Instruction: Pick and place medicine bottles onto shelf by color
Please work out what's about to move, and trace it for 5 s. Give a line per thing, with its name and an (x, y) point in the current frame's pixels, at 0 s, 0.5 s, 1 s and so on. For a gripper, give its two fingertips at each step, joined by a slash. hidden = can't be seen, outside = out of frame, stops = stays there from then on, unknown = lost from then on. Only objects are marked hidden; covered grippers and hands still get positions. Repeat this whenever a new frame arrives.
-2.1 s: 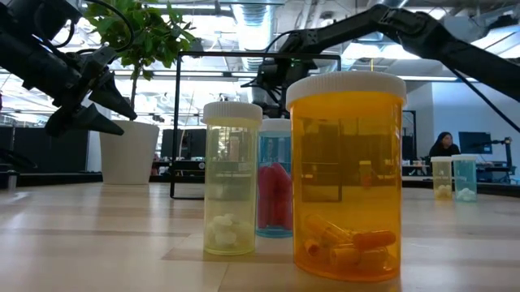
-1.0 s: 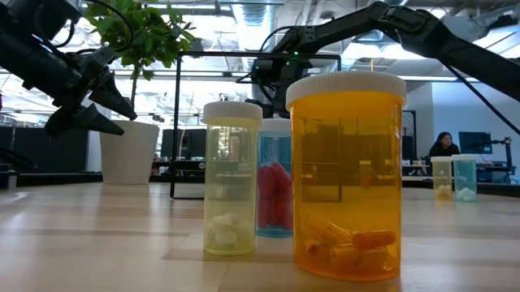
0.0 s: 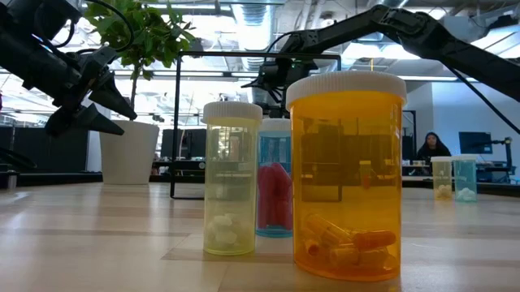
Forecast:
small bottle with red pills: (366, 175) (366, 175) (366, 175) (366, 175) (366, 175) (366, 175) (365, 175) (358, 170) (344, 157) (330, 143) (307, 138)
robot's right gripper: (277, 148)/(290, 151) (273, 153)/(288, 156) (273, 146)/(297, 151) (297, 116)/(323, 120) (336, 143)/(366, 146) (354, 167)/(385, 168) (353, 174)/(380, 175) (360, 174)/(369, 174) (344, 153)/(355, 154) (321, 133)/(333, 135) (296, 137)/(307, 138)

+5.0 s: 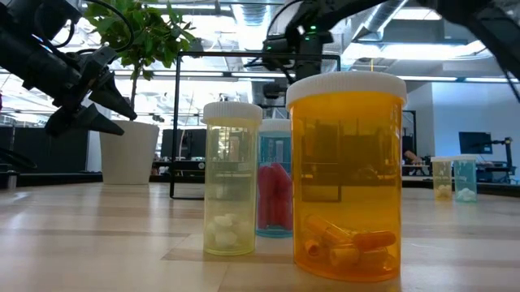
robot's right gripper: (296, 137)/(307, 138) (278, 145)/(291, 146) (282, 148)/(294, 149) (278, 148)/(292, 150) (276, 149)/(295, 150) (279, 126)/(303, 129) (306, 109)/(331, 112) (348, 118)/(376, 120) (389, 133)/(423, 134) (421, 157)/(459, 157) (422, 173)/(463, 175)

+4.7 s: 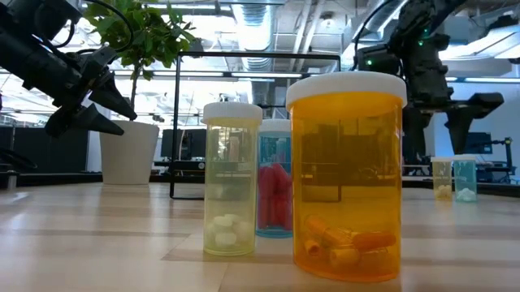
small yellow bottle with white pills: (442, 178) (442, 178) (441, 178) (436, 176) (406, 158) (366, 149) (326, 142) (300, 141) (282, 150) (278, 154) (278, 154)
robot's right gripper: (424, 166)/(464, 167) (422, 177)/(462, 180) (423, 178)/(456, 180) (424, 175)/(443, 177) (396, 153)/(412, 155) (360, 148)/(375, 149) (321, 139)/(335, 139) (297, 140)/(310, 141) (276, 141)/(287, 143) (281, 142)/(288, 144) (281, 142)/(286, 144)

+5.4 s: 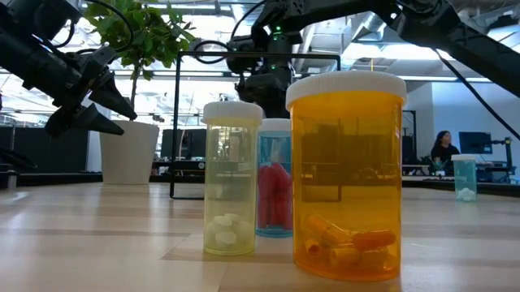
small yellow bottle with white pills: (276, 154) (271, 157) (269, 161) (273, 161) (284, 141) (337, 136) (386, 154) (394, 167) (381, 173) stops
robot's right gripper: (274, 142)/(280, 145) (268, 149)/(273, 151) (272, 155)/(277, 157) (284, 154)/(292, 155) (283, 129)/(293, 132) (354, 127)/(364, 127) (399, 151)/(415, 152) (394, 171)/(412, 172) (384, 174)/(404, 176) (381, 176)/(410, 179) (377, 163)/(406, 166)

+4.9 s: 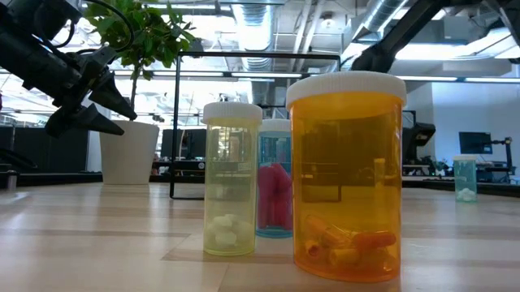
small yellow bottle with white pills: (379, 176) (379, 176) (379, 176) (379, 176) (379, 176) (370, 160) (346, 134) (326, 137) (306, 143) (286, 150) (277, 152)
robot's right gripper: (376, 168)/(405, 170) (377, 163)/(406, 165) (377, 167)/(405, 168) (380, 176)/(405, 177) (382, 176)/(398, 177) (370, 155)/(385, 156) (341, 125)/(354, 127) (316, 130)/(328, 133) (291, 135)/(301, 137) (285, 141)/(291, 143) (284, 142)/(286, 143)

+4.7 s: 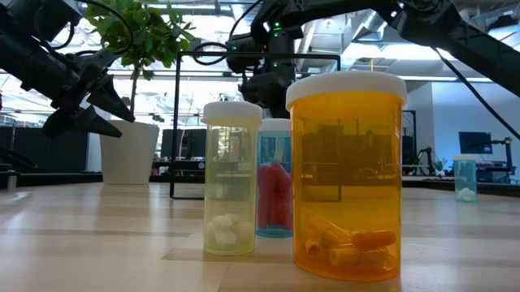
small yellow bottle with white pills: (278, 152) (276, 152) (276, 153) (275, 153) (274, 153) (272, 153) (268, 154) stops
robot's right gripper: (286, 142)/(290, 143) (283, 142)/(284, 143) (285, 149)/(284, 148) (283, 149)/(281, 147) (281, 149)/(280, 148) (279, 149)/(278, 148) (274, 149)/(272, 147) (276, 147)/(275, 144) (280, 129)/(281, 127) (293, 88)/(305, 92) (358, 92)/(376, 93)

